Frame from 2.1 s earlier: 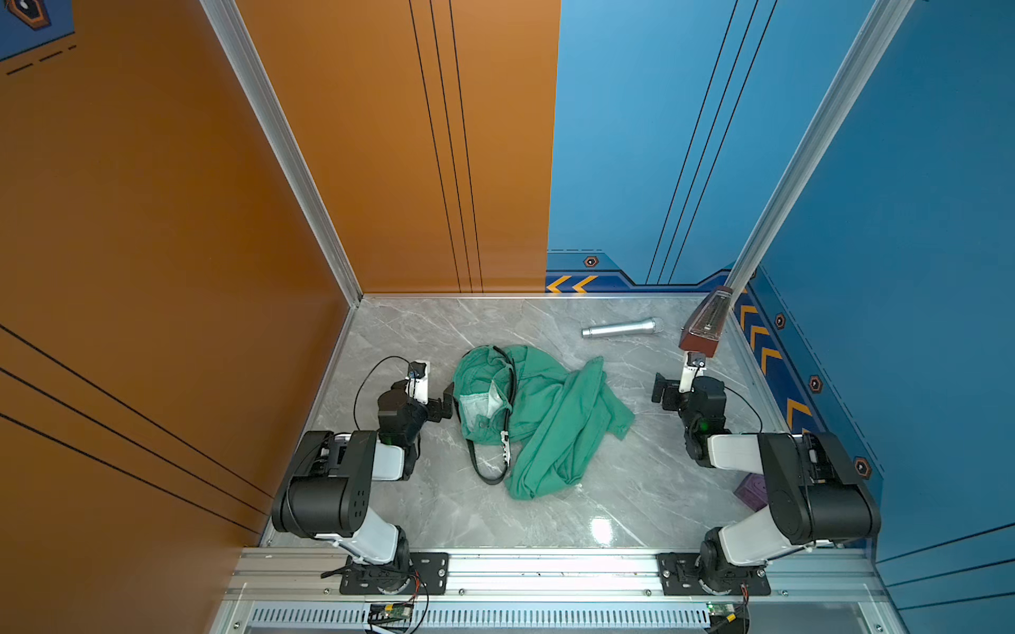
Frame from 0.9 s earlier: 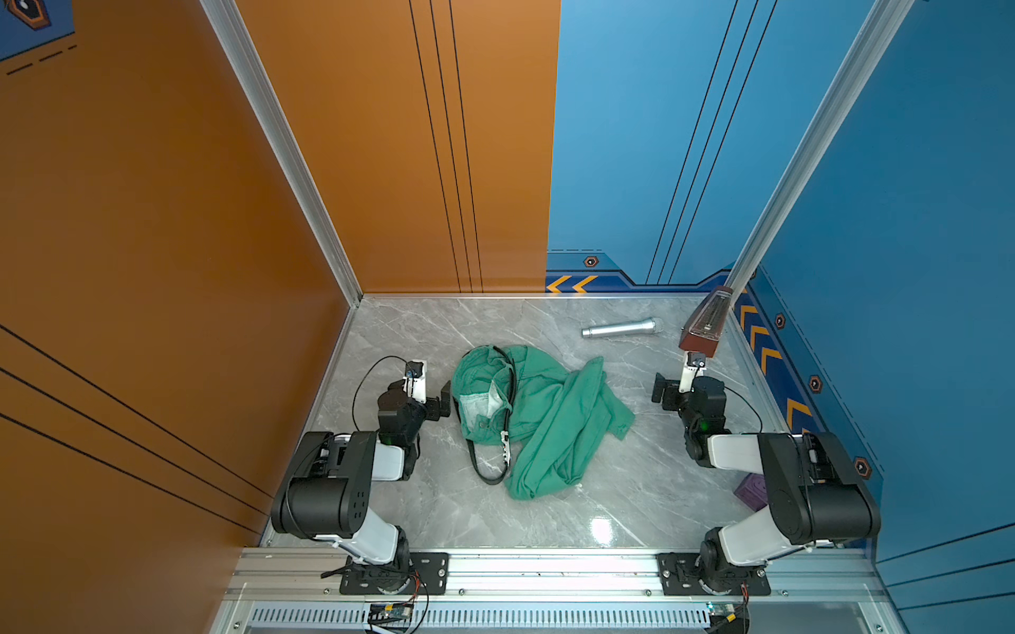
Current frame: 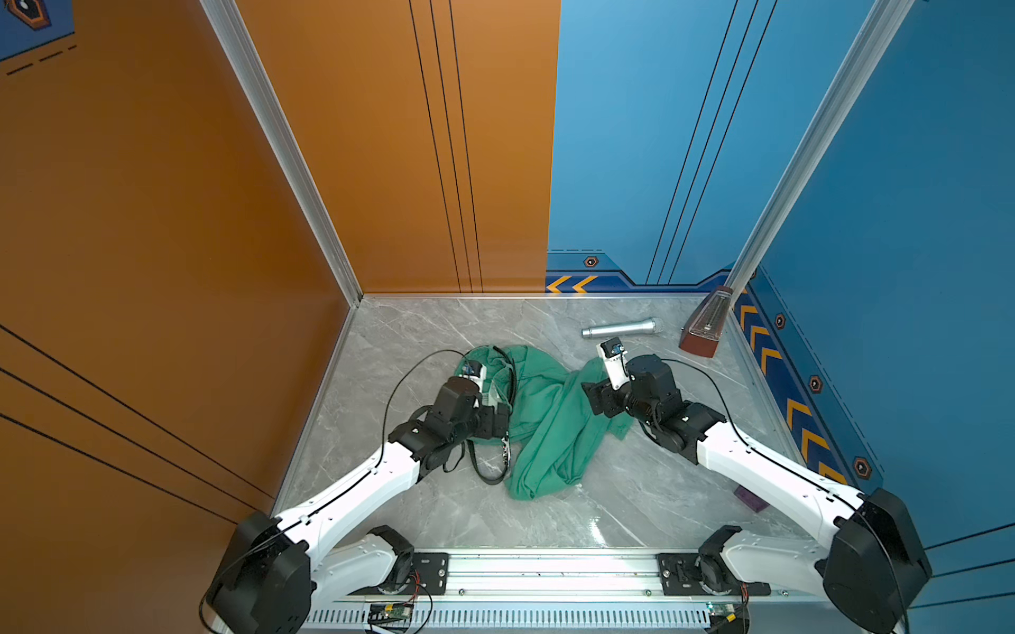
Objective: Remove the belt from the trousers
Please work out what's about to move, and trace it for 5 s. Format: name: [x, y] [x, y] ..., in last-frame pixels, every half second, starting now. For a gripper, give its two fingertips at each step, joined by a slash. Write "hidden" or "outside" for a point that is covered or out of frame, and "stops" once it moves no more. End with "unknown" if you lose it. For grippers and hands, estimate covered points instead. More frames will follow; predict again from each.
black belt: [493, 422] [493, 423] [493, 424] [492, 425] [492, 424] [494, 411] [494, 408] [490, 401] [494, 368] [537, 299] [519, 319]
green trousers: [542, 415] [541, 416] [541, 418] [541, 419] [542, 420] [547, 420] [554, 422] [554, 422] [555, 418] [574, 394] [572, 404]
robot's left gripper: [469, 403]/[507, 409] [488, 462]/[505, 465] [491, 471]/[510, 478] [500, 475]/[516, 483] [498, 478]/[500, 479] [518, 447]/[520, 447] [514, 429]/[515, 429] [507, 414]/[507, 414] [499, 367]/[506, 369] [469, 353]/[494, 359] [493, 361]/[522, 371]
robot's right gripper: [584, 385]/[615, 369] [571, 434]/[599, 416] [577, 430]/[607, 412] [558, 445]/[583, 424] [563, 451]/[585, 435] [565, 426]/[590, 399] [521, 431]/[538, 398] [493, 398]/[503, 382] [524, 349]/[529, 344] [564, 258]/[572, 256] [548, 325]/[555, 323]

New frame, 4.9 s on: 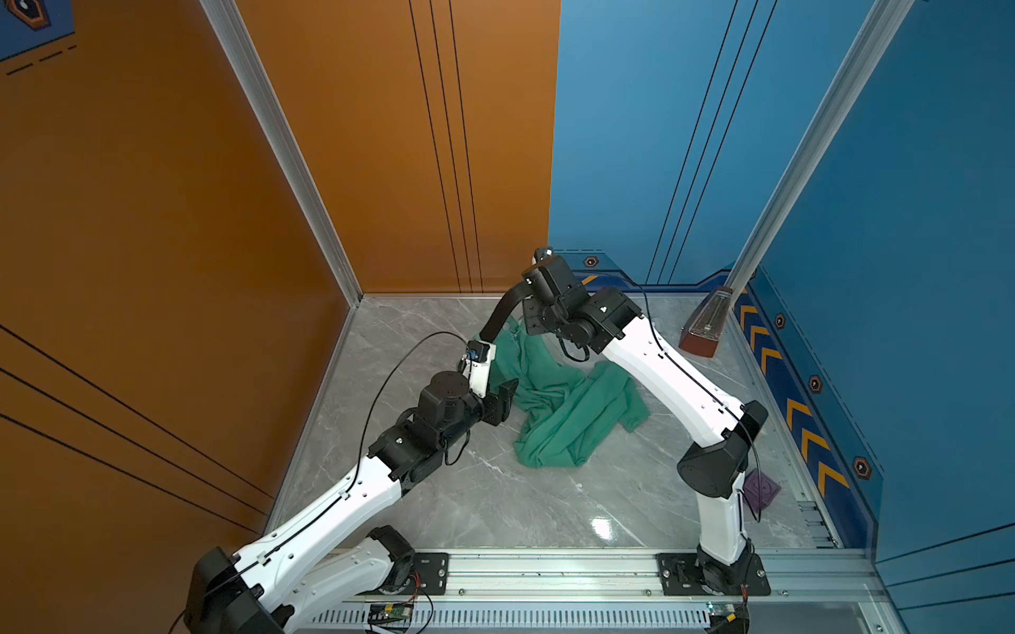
black belt: [511, 312] [542, 339] [544, 349] [546, 350] [541, 352] stops
green trousers: [569, 401] [580, 412] stops
robot's left gripper: [490, 371]/[517, 380] [512, 335]/[543, 350] [540, 312]/[568, 331] [562, 327]/[564, 329] [547, 326]/[549, 327] stops
robot's right gripper: [537, 307]/[544, 305] [579, 345]/[586, 344] [582, 358]/[590, 356] [583, 364]/[600, 359] [584, 357]/[611, 346] [561, 343]/[592, 331] [563, 338]/[579, 331] [568, 336]/[576, 333] stops

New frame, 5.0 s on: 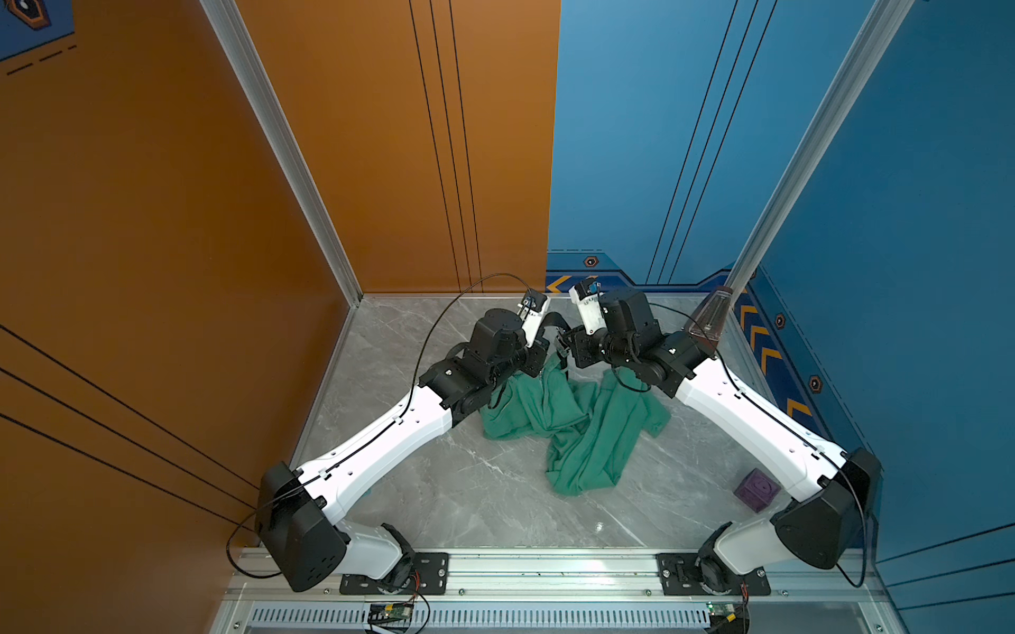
black belt: [533, 350] [525, 353] [509, 365] [517, 365] [526, 363] [527, 363] [527, 363] [523, 363] [514, 362] stops
robot's left gripper: [541, 331]/[543, 332] [532, 330]/[534, 331] [518, 337]/[520, 338] [519, 329]/[535, 340] [544, 332]/[545, 333] [548, 330]/[549, 331] [548, 332]/[549, 333] [548, 331]/[550, 332] [541, 318]/[543, 319] [532, 322]/[533, 323] [528, 316]/[530, 317]
robot's right gripper: [565, 337]/[571, 335] [556, 339]/[562, 337] [543, 341]/[548, 339] [552, 350]/[558, 348] [555, 350]/[563, 347] [558, 346]/[582, 339] [561, 348]/[571, 344] [565, 346]/[570, 345] [555, 346]/[559, 345] [567, 344]/[572, 343] [565, 347]/[570, 346]

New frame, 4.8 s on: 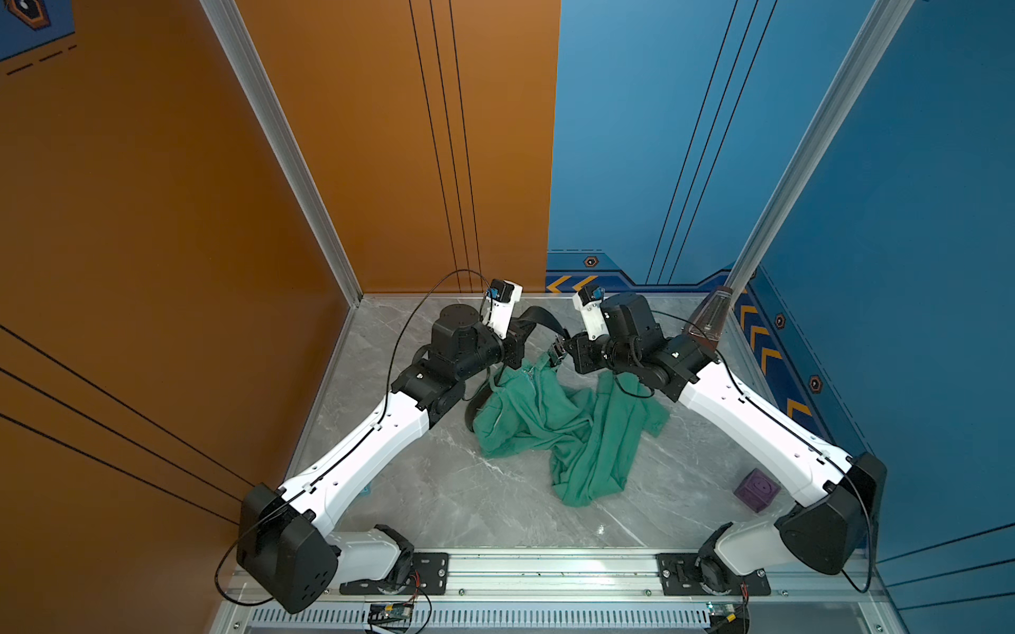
black belt: [514, 358] [510, 350] [507, 350] [522, 356] [544, 355] [556, 353] [556, 353] [542, 341] [529, 341] stops
robot's left gripper: [533, 321]/[534, 321] [518, 307]/[520, 308] [514, 306]/[515, 307] [519, 325]/[526, 328] [519, 331]/[528, 337] [538, 355]/[552, 365] [542, 365]/[556, 376] [533, 356]/[548, 367] [496, 311]/[522, 331] [511, 304]/[534, 334] [515, 325]/[534, 345]
robot's right gripper: [567, 345]/[572, 344] [564, 350]/[568, 348] [563, 355]/[567, 354] [579, 349]/[583, 349] [592, 329]/[593, 329] [623, 357]/[646, 364] [595, 359]/[610, 365] [586, 334]/[587, 334] [570, 293]/[572, 292] [554, 315]/[555, 314] [561, 315]/[563, 313]

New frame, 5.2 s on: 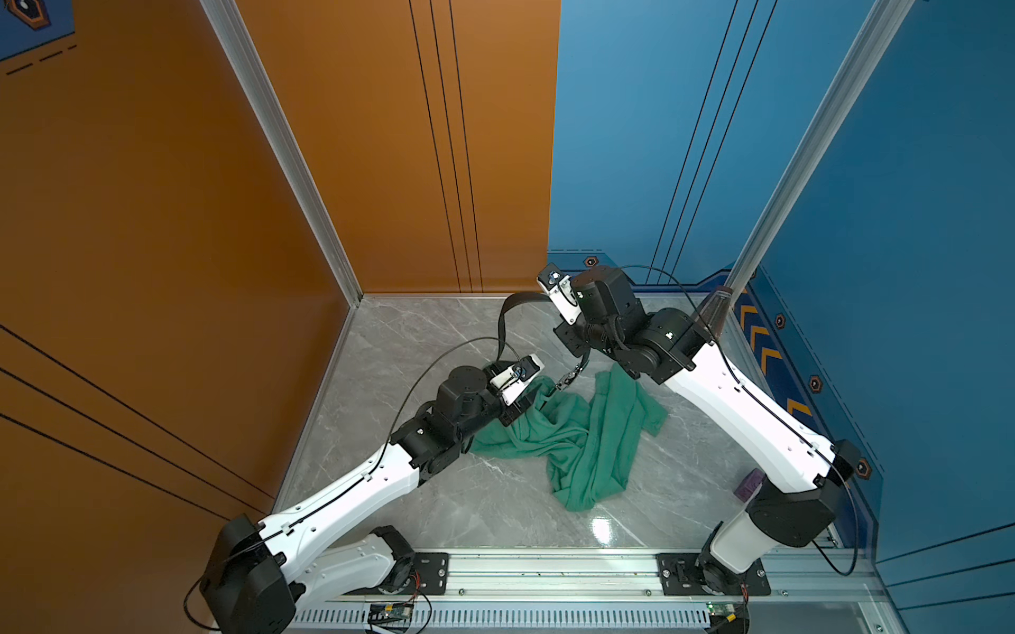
black belt: [522, 341] [522, 338] [527, 328] [543, 346] [537, 371] [509, 353] [481, 321] [492, 333] [548, 346] [540, 378] [530, 380]
green trousers: [568, 430] [568, 430] [568, 428] [571, 429] [568, 434] [560, 434] [563, 425] [582, 417] [601, 418] [601, 427] [598, 431]
robot's left gripper: [523, 364]/[540, 384] [563, 390]/[571, 402] [565, 390]/[566, 392] [550, 386]/[551, 387] [514, 355]/[516, 356] [508, 337]/[510, 338] [471, 294]/[473, 294] [441, 345]/[451, 343] [474, 365]/[496, 378] [536, 361]/[555, 380] [540, 367]/[543, 370]
robot's right gripper: [564, 312]/[566, 311] [564, 310]/[566, 309] [571, 289]/[573, 287] [552, 317]/[576, 304] [579, 334]/[614, 322] [511, 390]/[540, 371] [509, 379]/[521, 373] [551, 347]/[554, 346] [579, 341]/[582, 339] [571, 363]/[574, 361] [555, 368]/[576, 355]

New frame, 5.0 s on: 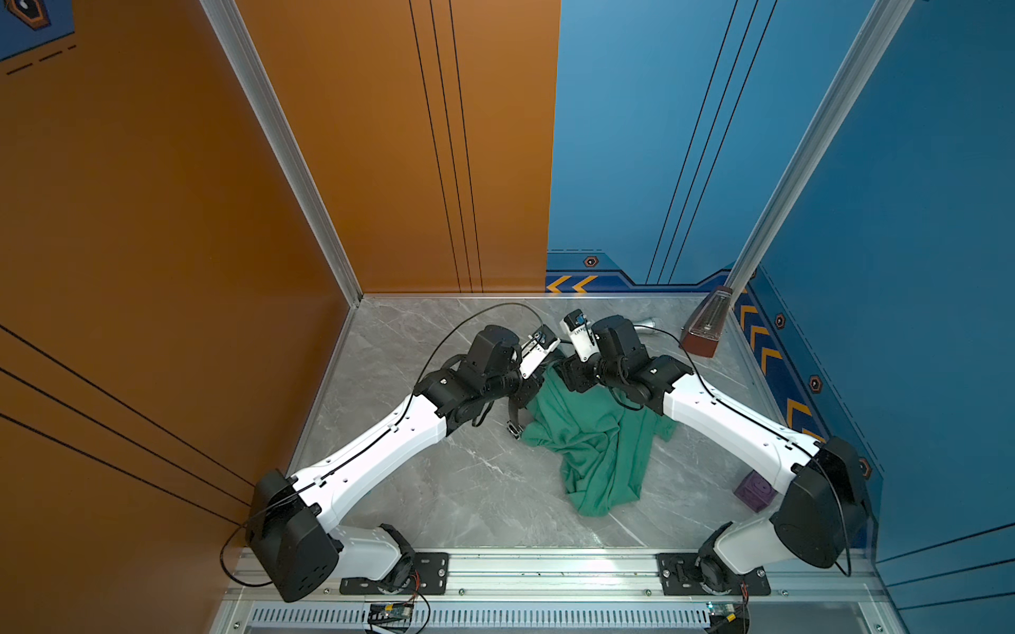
black belt: [530, 380] [503, 345] [503, 327] [495, 350] [497, 367] [503, 371] [503, 380] [503, 380] [501, 386] [494, 399] [493, 365]
green trousers: [598, 431] [599, 423] [605, 408] [608, 407] [610, 415] [610, 422] stops
robot's left gripper: [540, 367]/[543, 370] [482, 323]/[486, 327] [482, 359]/[486, 361] [455, 361]/[486, 377] [522, 346]/[546, 378] [535, 341]/[547, 374] [549, 327]/[554, 363] [556, 331]/[558, 355] [548, 345]/[550, 371] [548, 350]/[549, 351] [497, 288]/[499, 289]
robot's right gripper: [555, 368]/[576, 355] [558, 364]/[571, 361] [573, 337]/[577, 336] [585, 328]/[589, 326] [580, 350]/[584, 348] [577, 364]/[580, 362] [576, 373]/[579, 371] [581, 382]/[584, 380] [584, 378]/[587, 377] [585, 382]/[588, 380] [593, 375]/[596, 374]

